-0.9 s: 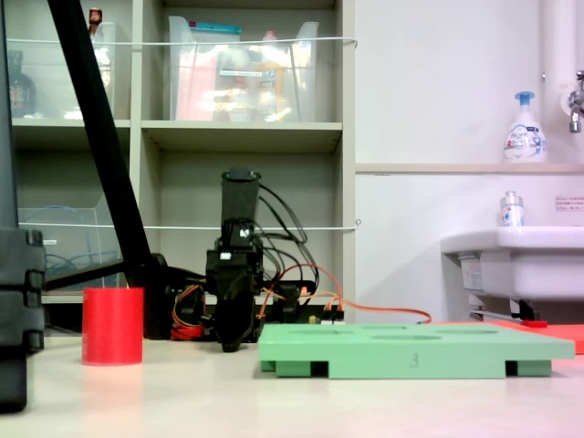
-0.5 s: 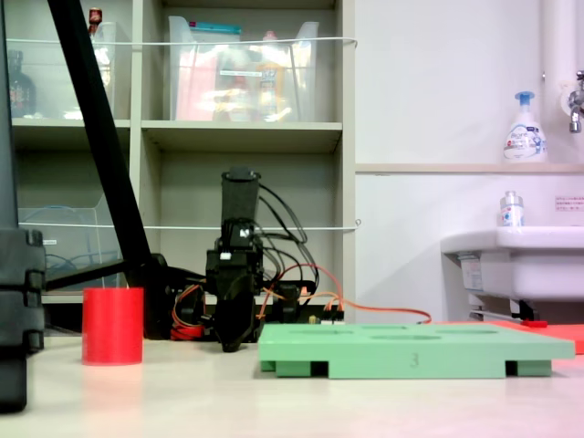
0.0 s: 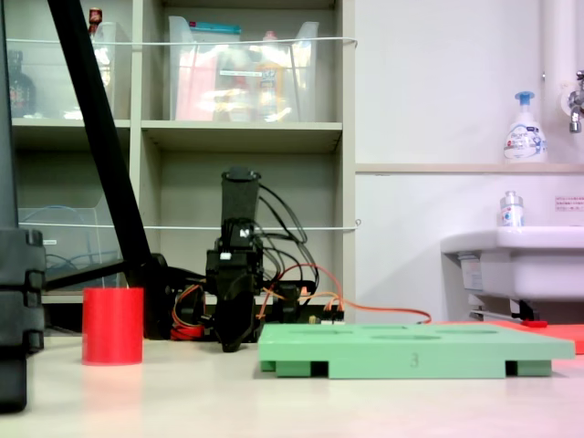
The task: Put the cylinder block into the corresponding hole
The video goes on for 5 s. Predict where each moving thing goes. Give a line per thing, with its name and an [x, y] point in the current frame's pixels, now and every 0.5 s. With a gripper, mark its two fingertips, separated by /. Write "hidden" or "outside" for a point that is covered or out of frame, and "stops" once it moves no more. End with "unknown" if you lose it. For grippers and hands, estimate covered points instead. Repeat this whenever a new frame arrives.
red cylinder block: [112, 326] [112, 326] [112, 326] [112, 326] [112, 326] [112, 326] [110, 326] [112, 326] [124, 307] [179, 272] [294, 230]
black robot gripper: [230, 350]/[229, 348] [237, 336]/[199, 276] [217, 267]/[157, 255] [188, 271]/[126, 270] [159, 306]/[103, 294] [136, 325]/[92, 310] [130, 328]/[88, 313] [129, 330]/[86, 316] [141, 311]/[91, 302] [201, 276]/[145, 272] [325, 237]/[267, 229]

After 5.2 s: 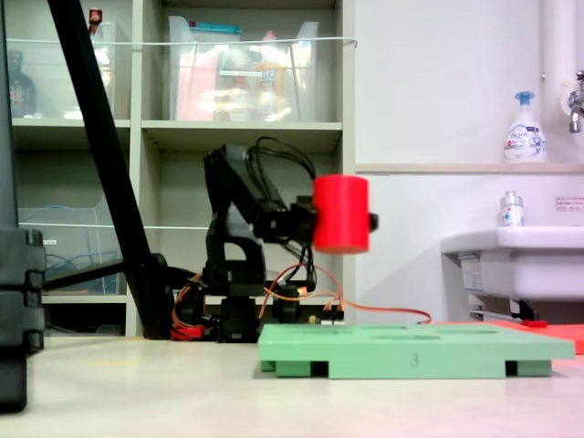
red cylinder block: [340, 214] [424, 259] [461, 289] [468, 302] [468, 312] [468, 322] stops
black robot gripper: [375, 222]/[316, 213] [452, 266]/[406, 259] [485, 294]/[447, 289] [478, 283]/[448, 280] [457, 253]/[436, 253] [436, 224]/[424, 225] [321, 226]/[315, 225] [239, 302]/[236, 299] [230, 349]/[229, 346] stops

